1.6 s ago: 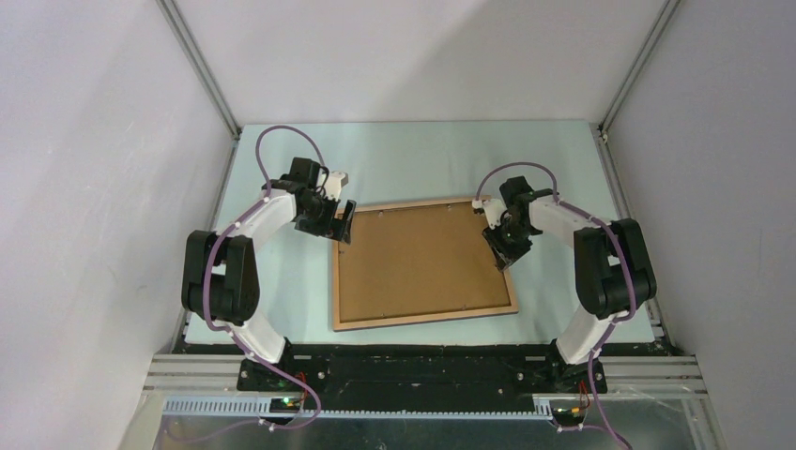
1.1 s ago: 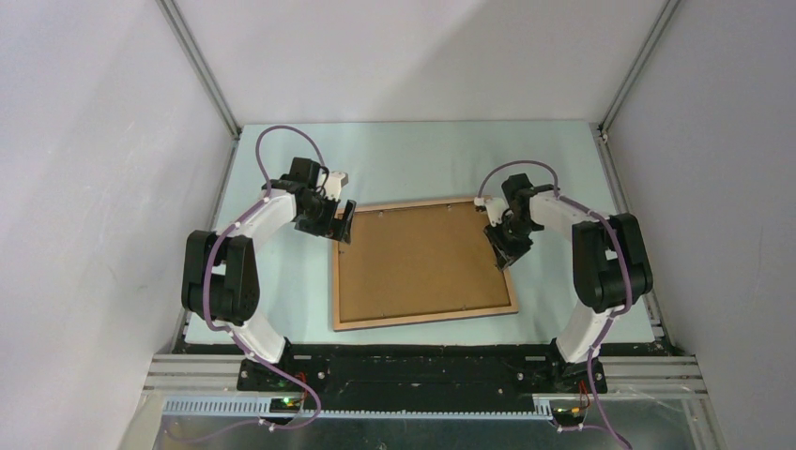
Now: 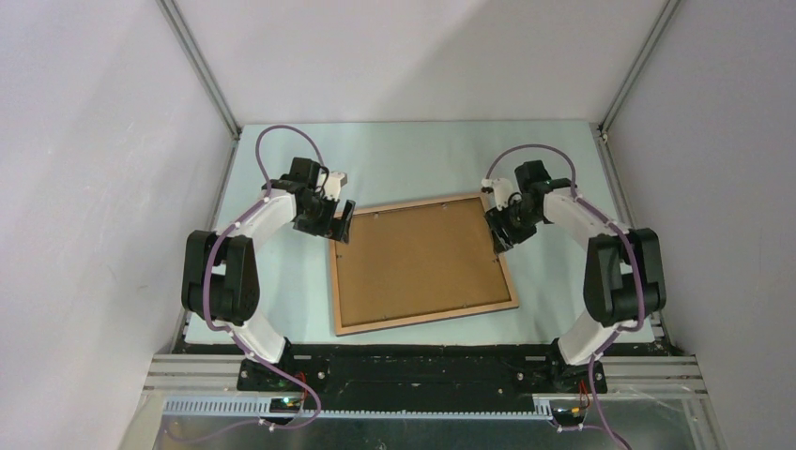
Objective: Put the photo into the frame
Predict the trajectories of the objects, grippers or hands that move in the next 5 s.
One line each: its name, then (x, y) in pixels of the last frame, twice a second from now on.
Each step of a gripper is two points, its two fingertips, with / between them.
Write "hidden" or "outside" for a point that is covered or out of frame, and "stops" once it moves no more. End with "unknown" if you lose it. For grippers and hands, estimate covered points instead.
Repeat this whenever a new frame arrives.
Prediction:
picture frame with sunflower photo: (418, 262) (418, 262) (418, 262) (418, 262) (418, 262) (418, 259) (421, 244) (422, 230) (418, 224) stops
robot's left gripper: (319, 234)/(347, 241) (305, 221)/(335, 232) (290, 230)/(322, 244) (286, 236)/(318, 251) (286, 236)/(318, 251) (286, 236)/(318, 251) (295, 228)/(324, 250) (319, 228)/(341, 260) (342, 227)/(356, 262) (368, 224)/(374, 261) (381, 225)/(383, 245)
robot's right gripper: (495, 252)/(508, 244) (477, 272)/(487, 258) (462, 304)/(466, 286) (455, 315)/(457, 296) (454, 318)/(455, 302) (455, 314)/(455, 310) (445, 297)/(446, 293) (437, 281)/(438, 278) (430, 263)/(431, 260) (433, 252)/(434, 249) (440, 249)/(441, 246)

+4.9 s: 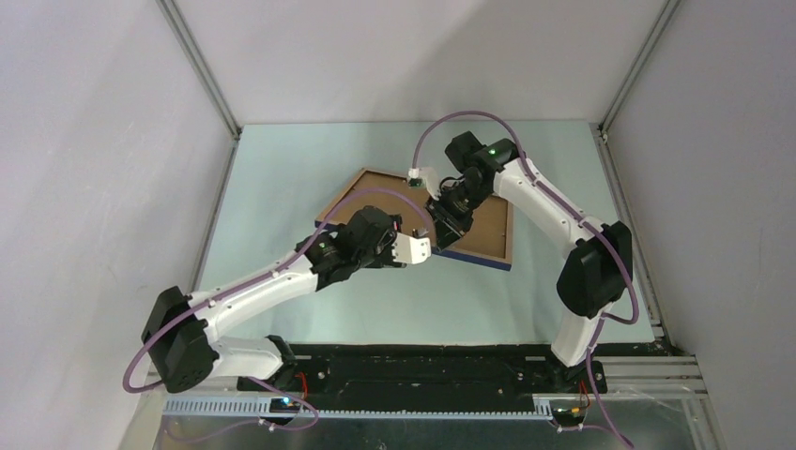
picture frame with sunflower photo: (422, 220) (424, 219) (418, 221) (402, 224) (396, 232) (392, 236) (390, 234) (394, 234) (412, 234) (424, 241) (423, 228)
robot's left gripper: (379, 222)/(382, 247) (383, 232)/(383, 239) (379, 236)/(379, 243) (373, 228)/(374, 236) (370, 232)/(371, 240) (368, 235)/(368, 244) (365, 232)/(366, 240) (365, 204)/(371, 242) (352, 189)/(365, 232) (337, 179)/(354, 223) (336, 185)/(354, 228)
robot's right gripper: (439, 249)/(440, 246) (444, 247)/(445, 244) (451, 239)/(462, 220) (472, 248)/(488, 212) (468, 261)/(477, 219) (463, 250)/(470, 215) (463, 241)/(463, 234) (463, 238)/(463, 230) (468, 234)/(469, 226) (472, 229)/(473, 222) (471, 207)/(473, 202)

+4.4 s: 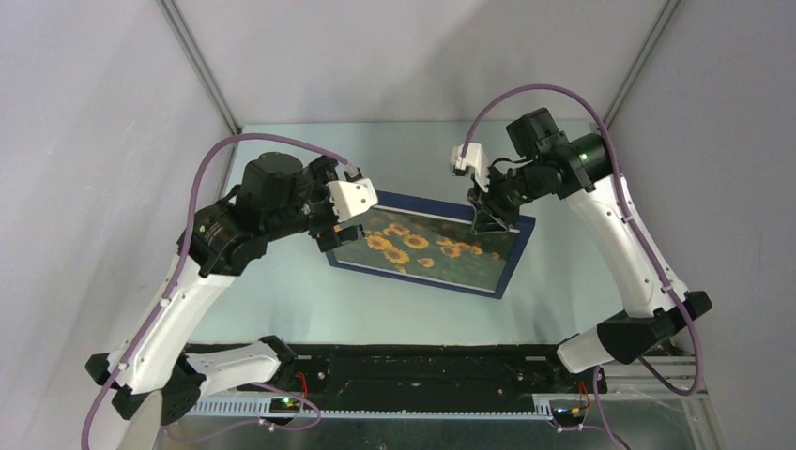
picture frame with sunflower photo: (424, 242) (423, 229) (426, 225) (427, 232) (428, 239) (432, 243) (435, 248) (435, 250) (435, 250) (435, 250) (426, 241)
robot's left gripper: (337, 179)/(355, 223) (336, 184)/(354, 227) (339, 198)/(355, 240) (346, 205)/(360, 244) (354, 207)/(367, 245) (356, 208)/(370, 245) (357, 208)/(371, 245) (355, 208)/(370, 245) (343, 217)/(360, 251) (331, 218)/(351, 250) (302, 224)/(329, 245)
robot's right gripper: (472, 230)/(474, 223) (471, 210)/(473, 205) (479, 191)/(481, 188) (482, 202)/(484, 201) (485, 208)/(487, 208) (492, 214)/(494, 214) (497, 219)/(509, 217) (508, 224)/(524, 218) (522, 243)/(546, 232) (514, 254)/(537, 247) (502, 224)/(524, 222)

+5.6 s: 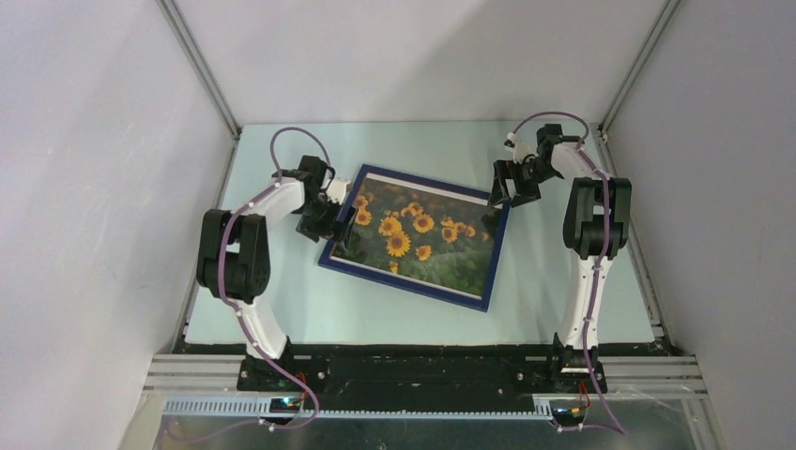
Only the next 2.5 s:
robot's left gripper: (320, 241)/(347, 248) (334, 255)/(358, 261) (308, 237)/(337, 246) (253, 209)/(293, 215) (239, 211)/(282, 214) (243, 214)/(285, 213)
robot's right gripper: (489, 206)/(510, 206) (482, 188)/(502, 189) (512, 189)/(537, 191) (560, 198)/(592, 200) (557, 203)/(595, 196) (544, 224)/(580, 220)

